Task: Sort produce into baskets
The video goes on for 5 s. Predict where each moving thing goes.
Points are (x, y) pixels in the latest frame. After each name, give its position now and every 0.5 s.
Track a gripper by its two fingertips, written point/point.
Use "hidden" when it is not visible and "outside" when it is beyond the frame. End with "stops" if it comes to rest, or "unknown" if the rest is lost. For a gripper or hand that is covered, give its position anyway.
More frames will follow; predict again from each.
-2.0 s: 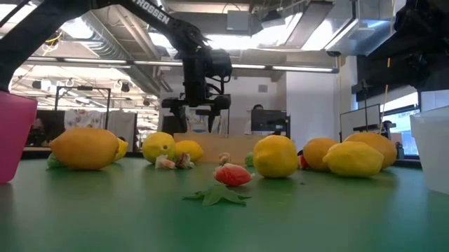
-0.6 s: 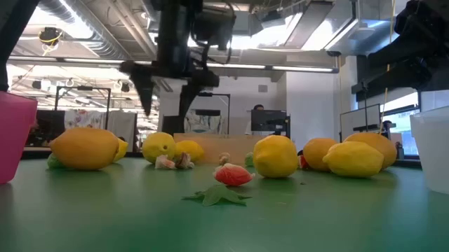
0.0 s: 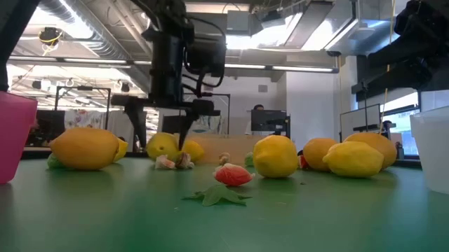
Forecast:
greenish-yellow lemon: (163, 148) (167, 148) (170, 141) (182, 124) (197, 111) (200, 108) (210, 97) (217, 110) (223, 128) hidden hidden
robot's left gripper: (146, 148)/(179, 151) (152, 154)/(182, 155) (153, 151)/(183, 152) (185, 123)/(213, 114) (195, 117)/(218, 108) (190, 119)/(211, 114) (203, 106)/(223, 98) (216, 120)/(235, 112) (214, 135)/(234, 130) stops

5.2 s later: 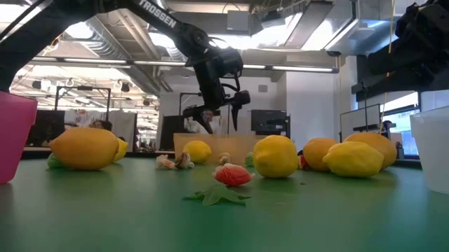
orange citrus fruit: hidden hidden hidden hidden hidden hidden hidden (138, 109) (175, 89) (219, 82) (239, 93)
robot's left gripper: (214, 136)/(236, 130) (225, 100)/(246, 94) (175, 53)/(198, 45) (111, 71)/(141, 71) (80, 124)/(118, 123) (66, 154)/(107, 153) (66, 160)/(101, 160) (100, 146)/(129, 141) (182, 97)/(201, 84) (219, 90)/(231, 75) (248, 103)/(260, 89)

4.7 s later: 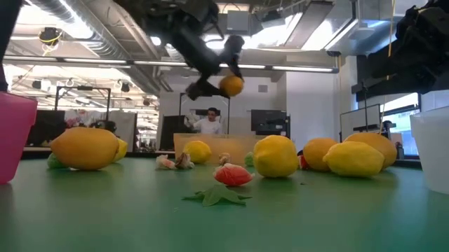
orange citrus fruit: (232, 85) (245, 98) (250, 108) (250, 115) (250, 120) hidden hidden hidden hidden hidden hidden
robot's left gripper: (232, 97)/(244, 83) (247, 110)/(260, 98) (249, 119)/(264, 110) (244, 129)/(260, 123) (246, 127)/(262, 121) (243, 127)/(262, 121) (256, 103)/(273, 93) (204, 63)/(216, 51) (135, 93)/(137, 87) (123, 131)/(117, 130) (113, 153)/(103, 155)

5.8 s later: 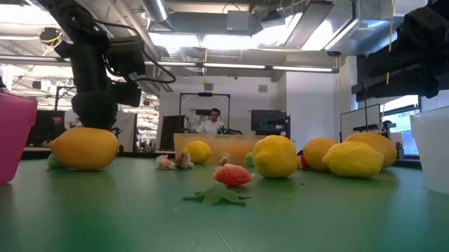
yellow lemon: hidden hidden (211, 91) (245, 111) (253, 123) hidden hidden hidden hidden hidden hidden
large orange-coloured lemon: (84, 148) (84, 148) (84, 148) (84, 148) (84, 148) (84, 148) (84, 148) (84, 148) (88, 145) (96, 137) (105, 129)
robot's left gripper: (109, 155)/(108, 155) (160, 121)/(166, 118) (212, 88)/(221, 81) (248, 113)/(258, 107) (249, 121)/(259, 117) (247, 122)/(263, 115) (259, 87)/(269, 73) (201, 38)/(198, 7) (110, 105)/(101, 91) (85, 157)/(74, 157) (91, 159)/(84, 158)

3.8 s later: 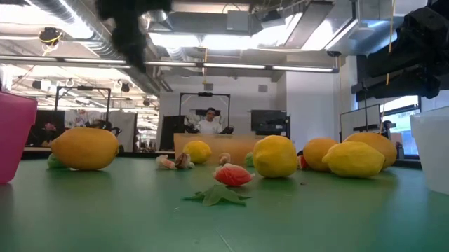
large orange-coloured lemon: (84, 148) (93, 140) (101, 132) (110, 124) (201, 76) (208, 109) (207, 115) hidden hidden hidden hidden
yellow lemon: (196, 152) (196, 152) (196, 152) (196, 152) (196, 152) (196, 152) (196, 152) (196, 152) (196, 152) (195, 152) (180, 152)
robot's left gripper: (143, 74)/(139, 50) (95, 140)/(83, 135) (92, 159)/(83, 158) (117, 136)/(119, 129) (199, 86)/(213, 77) (207, 116)/(222, 110) (203, 121)/(219, 118) (206, 119)/(223, 113) (219, 123)/(230, 124) (205, 145)/(215, 152) (189, 161)/(201, 165)

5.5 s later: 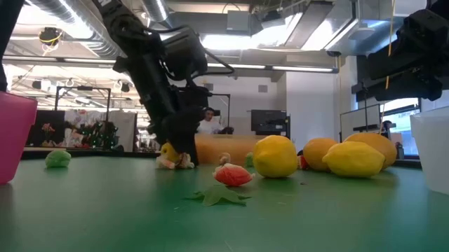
yellow lemon: (175, 153) (192, 127) (217, 92) (217, 118) hidden hidden hidden hidden hidden hidden hidden
robot's left gripper: (186, 165)/(195, 168) (204, 138)/(215, 136) (220, 98)/(232, 95) (219, 124)/(231, 121) (219, 123)/(235, 120) (266, 78)/(278, 68) (296, 82)/(309, 70) (320, 81)/(335, 70) (346, 90)/(364, 77) (356, 112)/(376, 103) (361, 135)/(382, 128)
robot's right gripper: (372, 79)/(378, 100) (372, 80)/(378, 100) (371, 78)/(377, 99) (370, 78)/(377, 99) (370, 77)/(377, 99) (367, 66)/(372, 91) outside/(356, 35) outside/(361, 9) stops

